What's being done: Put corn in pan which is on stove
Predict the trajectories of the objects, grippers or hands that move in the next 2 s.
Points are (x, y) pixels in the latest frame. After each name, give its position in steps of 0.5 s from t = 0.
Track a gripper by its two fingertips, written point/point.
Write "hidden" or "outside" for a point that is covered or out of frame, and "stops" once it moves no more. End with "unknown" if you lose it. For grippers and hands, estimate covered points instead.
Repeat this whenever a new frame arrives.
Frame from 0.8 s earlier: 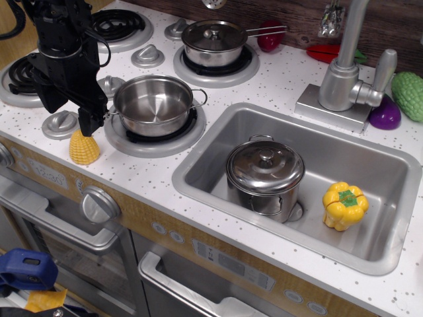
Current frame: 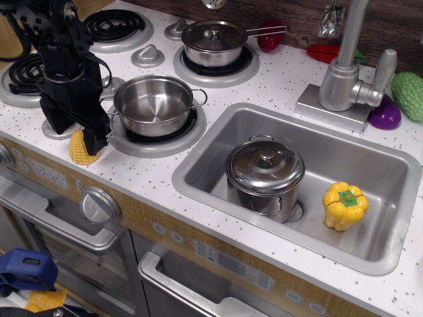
yellow toy corn: (84, 148) (78, 145) (85, 110) (115, 88) (146, 87)
black robot gripper: (59, 131)/(93, 153) (61, 141)/(88, 158) (72, 109)/(96, 125) (103, 87)/(126, 104) (135, 86)/(157, 103)

